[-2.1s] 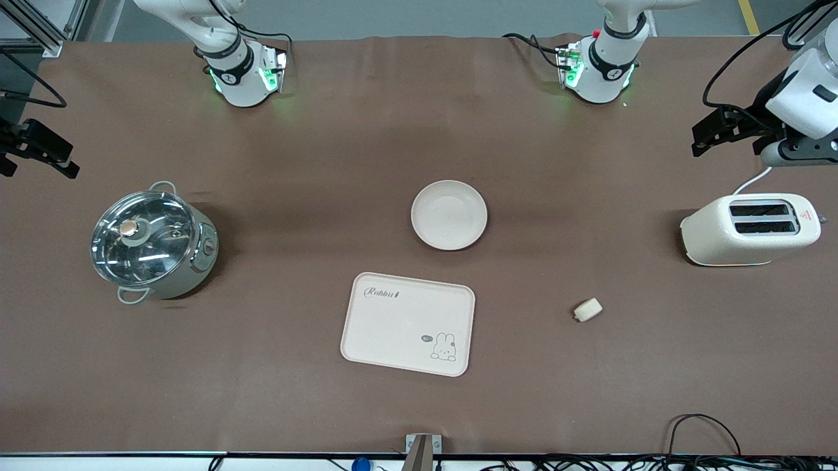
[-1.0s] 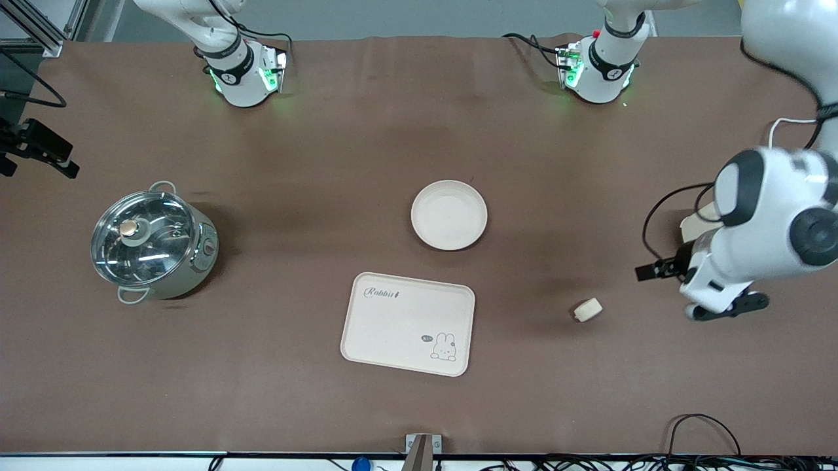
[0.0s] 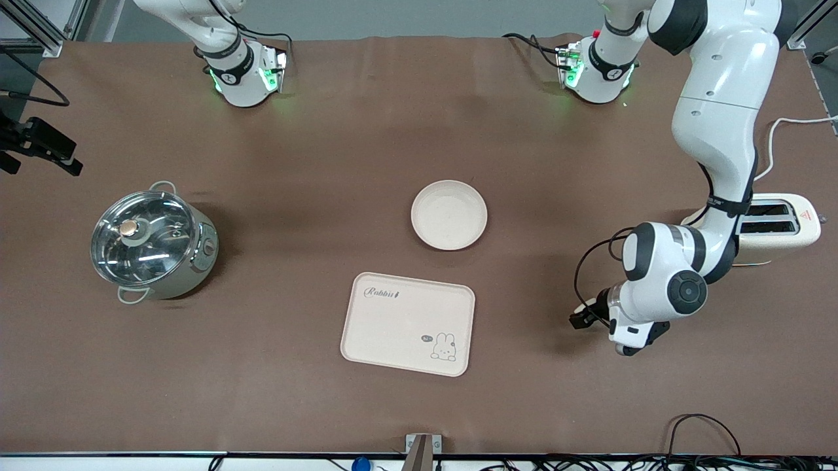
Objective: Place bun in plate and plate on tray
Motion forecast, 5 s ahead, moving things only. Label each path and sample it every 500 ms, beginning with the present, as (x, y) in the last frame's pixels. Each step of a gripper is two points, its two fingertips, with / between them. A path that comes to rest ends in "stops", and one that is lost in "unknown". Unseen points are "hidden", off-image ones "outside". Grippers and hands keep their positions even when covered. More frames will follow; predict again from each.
small white bun: (588, 310) (582, 309) (574, 307) hidden hidden hidden hidden (440, 217) stops
robot's left gripper: (574, 319)/(600, 301) (580, 314)/(591, 307) (534, 296)/(538, 293) (438, 226)/(442, 223) (430, 209)/(436, 204) (425, 224)/(446, 203) (422, 224)/(446, 201) (433, 229)/(459, 204) (530, 252)/(563, 224) (645, 239)/(692, 221) (695, 197)/(753, 187)
robot's right gripper: (19, 169)/(77, 171) (19, 169)/(77, 171) (19, 169)/(77, 171) (18, 170)/(76, 172) (19, 169)/(76, 171) (50, 178)/(106, 177) (136, 196)/(183, 187) (234, 226)/(273, 221) (325, 231)/(359, 230) (386, 226)/(416, 225) (408, 217)/(419, 216)

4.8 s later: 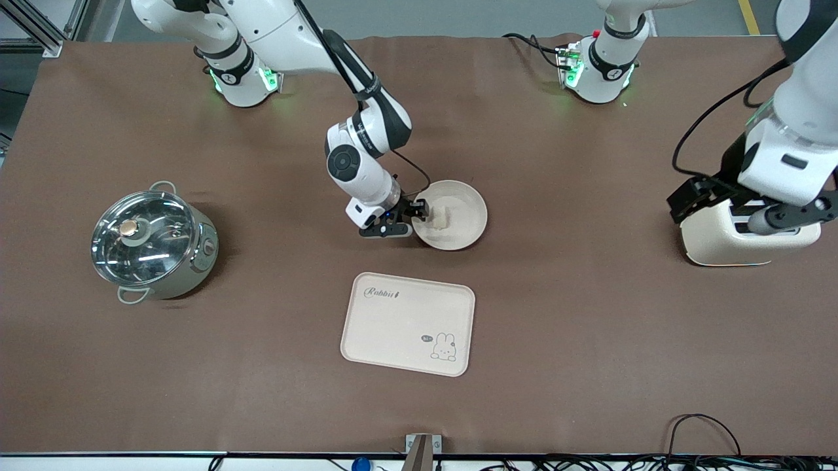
small white bun: (440, 217) (438, 222) (416, 254) (393, 301) (392, 322) (388, 327) stops
round cream plate: (449, 215) (448, 220) (427, 254) (405, 302) (404, 324) stops
robot's left gripper: (677, 217)/(731, 203) (710, 180)/(769, 174) (709, 169)/(768, 164) (713, 172)/(772, 166) (716, 172)/(775, 166) (719, 173)/(778, 166) (720, 172)/(779, 166) (707, 168)/(765, 163) (703, 162)/(760, 159) (700, 162)/(757, 159) (695, 161)/(753, 159)
robot's right gripper: (400, 219)/(423, 218) (413, 217)/(415, 217) (392, 254)/(394, 254) (367, 292)/(369, 292) (363, 317)/(367, 318) (298, 337)/(327, 341) (175, 318)/(214, 324) (69, 257)/(119, 258) (51, 203)/(102, 201) (47, 176)/(102, 180) (47, 169)/(101, 172)

